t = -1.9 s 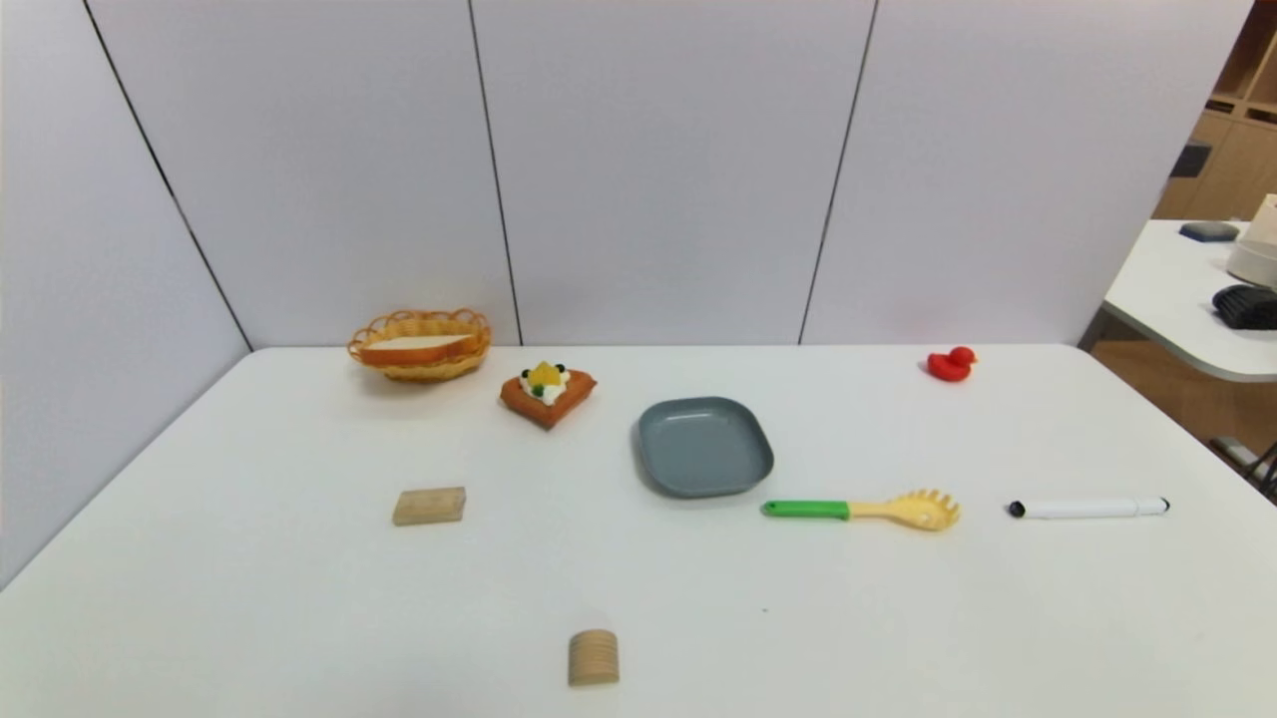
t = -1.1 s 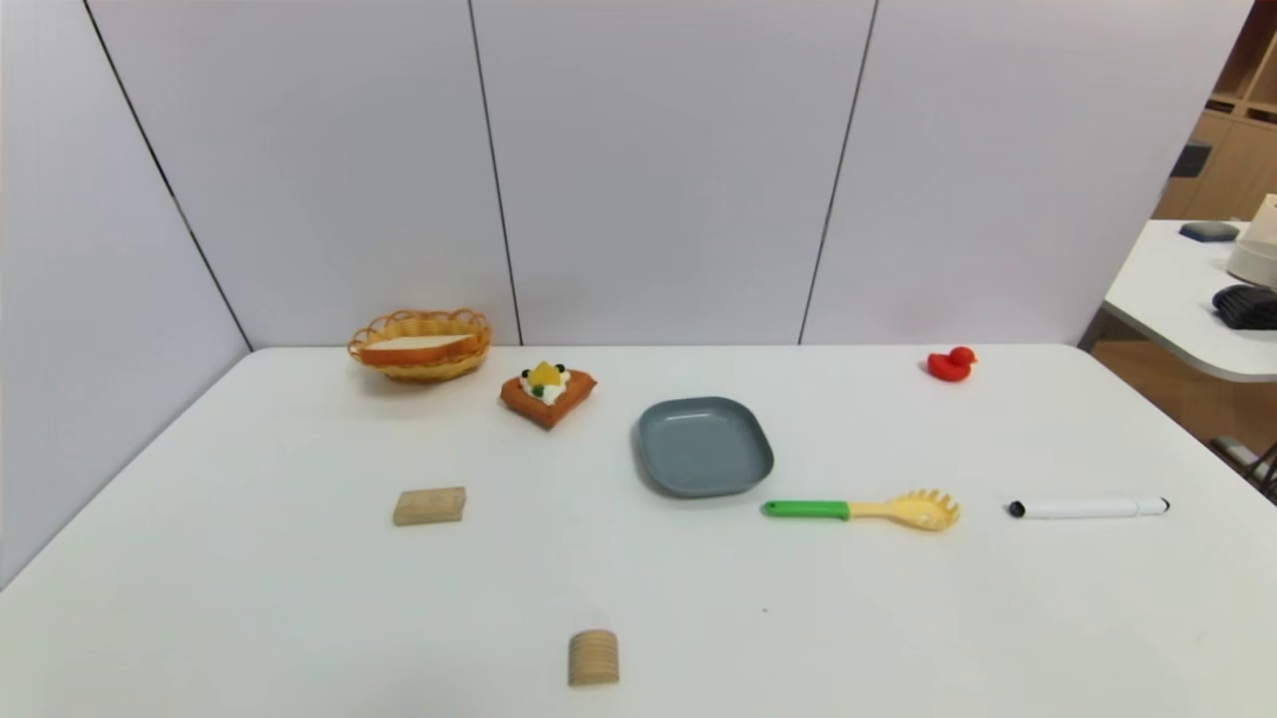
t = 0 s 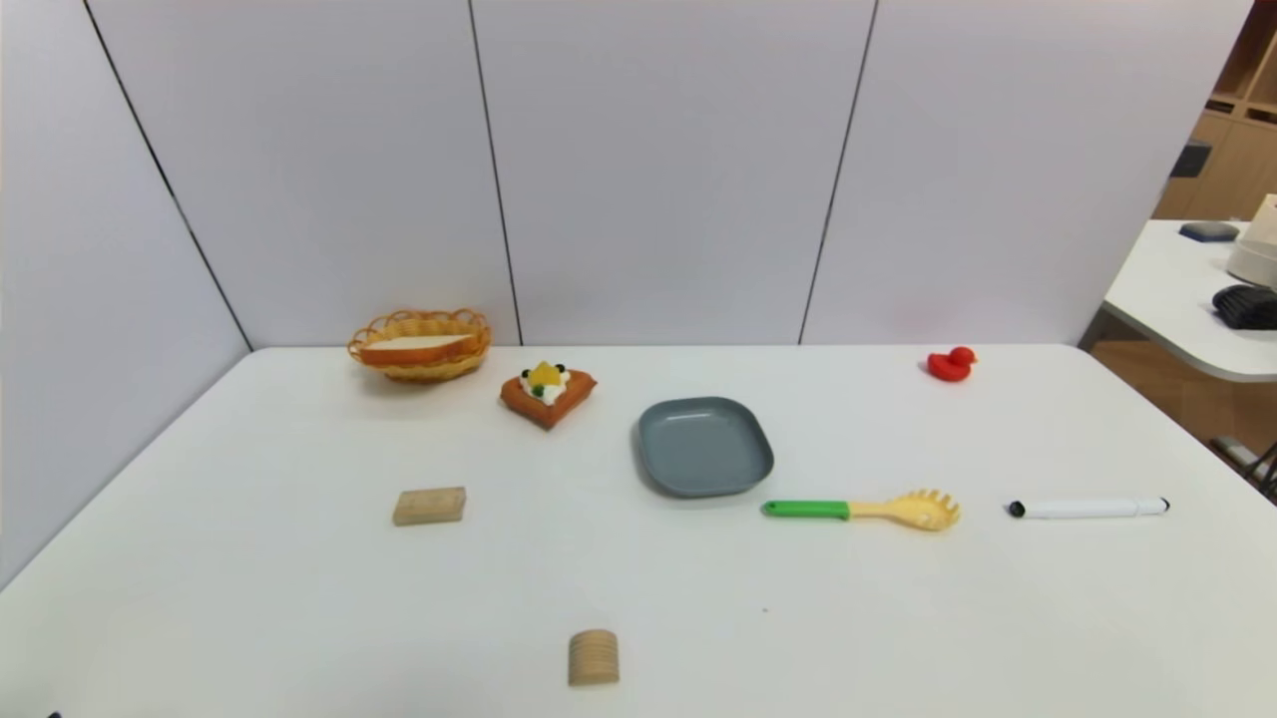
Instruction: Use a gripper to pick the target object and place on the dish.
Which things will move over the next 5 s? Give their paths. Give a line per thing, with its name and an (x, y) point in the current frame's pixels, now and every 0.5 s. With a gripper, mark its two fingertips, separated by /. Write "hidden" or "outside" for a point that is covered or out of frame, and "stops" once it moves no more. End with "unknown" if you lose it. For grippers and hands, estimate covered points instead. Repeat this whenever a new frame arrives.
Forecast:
slice of white bread: (417, 351) (417, 351) (417, 351) (417, 351) (417, 351) (419, 349) (422, 342) (423, 323) (441, 303) (574, 342) (692, 400)
robot's left gripper: outside/(39, 711) (63, 414)/(200, 471) (319, 311)/(383, 380) (395, 315)/(441, 379) (398, 326)/(440, 389) (404, 335)/(428, 372) (413, 349)/(417, 354) (405, 327)/(408, 334) (412, 294)/(417, 301) (534, 313)/(537, 322) (683, 403)/(685, 413)

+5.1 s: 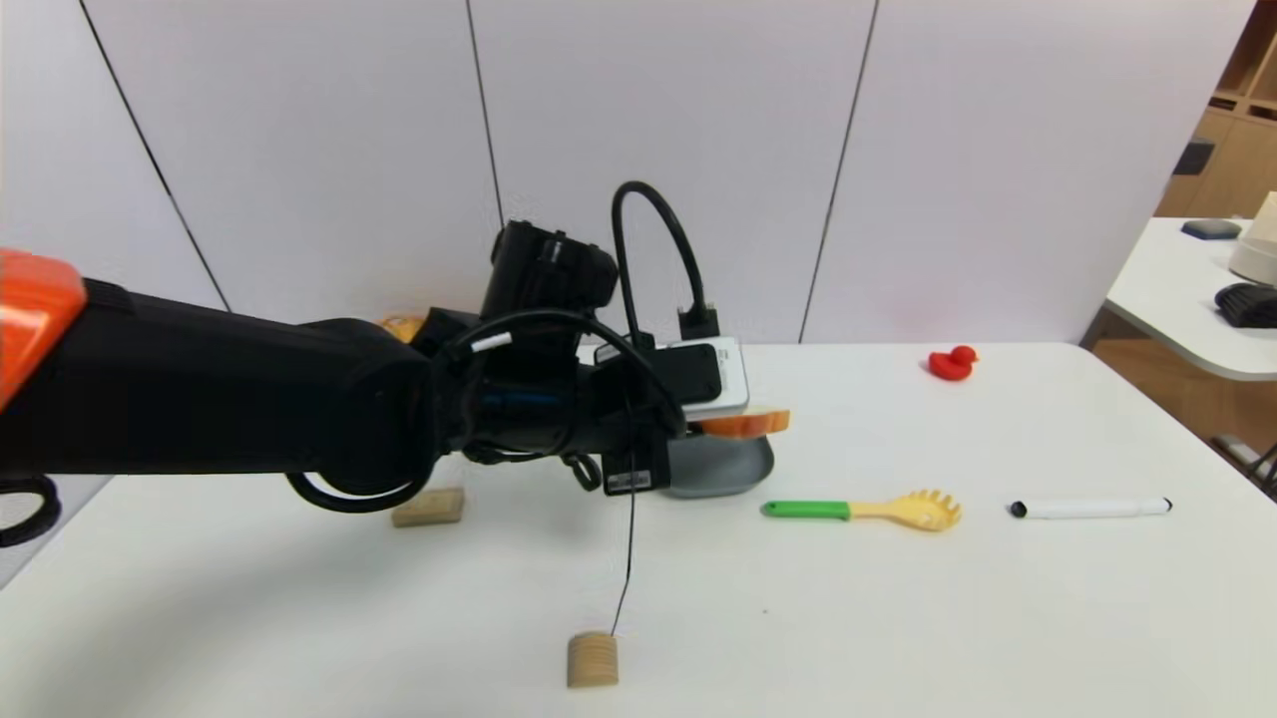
slice of white bread: (720, 419) (722, 412) (722, 402) (720, 411) (719, 414) (713, 428) (710, 433) (705, 441) stops
robot's left gripper: (704, 413)/(705, 423) (709, 410)/(710, 420) (705, 391)/(707, 400) (704, 404)/(706, 413) (704, 406)/(705, 415) (693, 435)/(694, 444) (694, 429)/(695, 443) (692, 397)/(698, 467) (665, 410)/(669, 511) (570, 359)/(581, 492) (255, 425)/(321, 583)

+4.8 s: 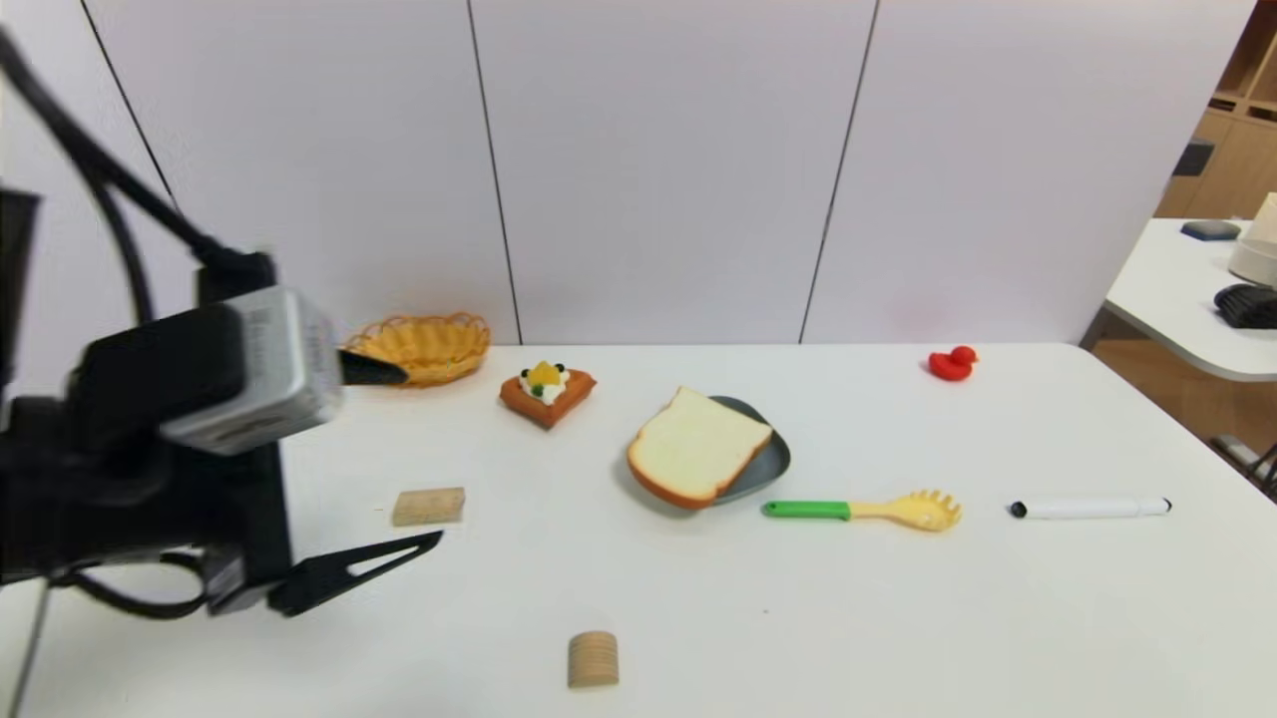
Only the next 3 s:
robot's left gripper: (399, 378)/(434, 531) (34, 502)/(154, 641) outside outside outside stops

